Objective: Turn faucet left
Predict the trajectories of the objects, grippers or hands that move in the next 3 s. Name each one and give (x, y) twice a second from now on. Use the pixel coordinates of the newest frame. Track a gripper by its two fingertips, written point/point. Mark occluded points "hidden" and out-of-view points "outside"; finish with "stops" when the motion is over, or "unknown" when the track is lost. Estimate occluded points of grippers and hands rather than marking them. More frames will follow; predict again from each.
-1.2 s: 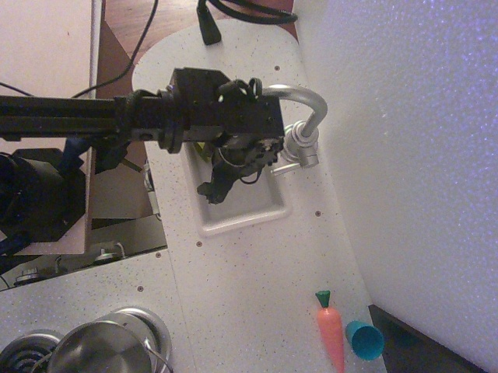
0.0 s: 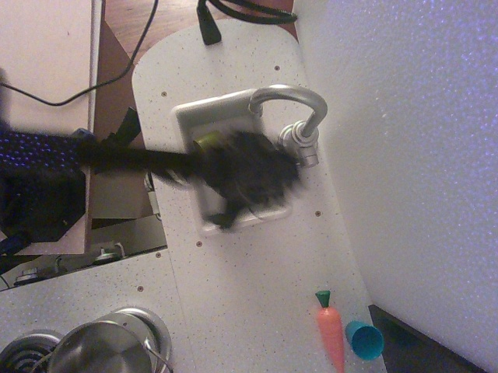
silver faucet: (293, 127) (295, 121) (296, 118) stops
black robot gripper: (207, 218)/(203, 183) (207, 192)/(204, 161) (211, 186)/(206, 157) (226, 206)/(218, 176) (240, 191)/(231, 158) (230, 210)/(216, 176) (209, 198)/(192, 178)

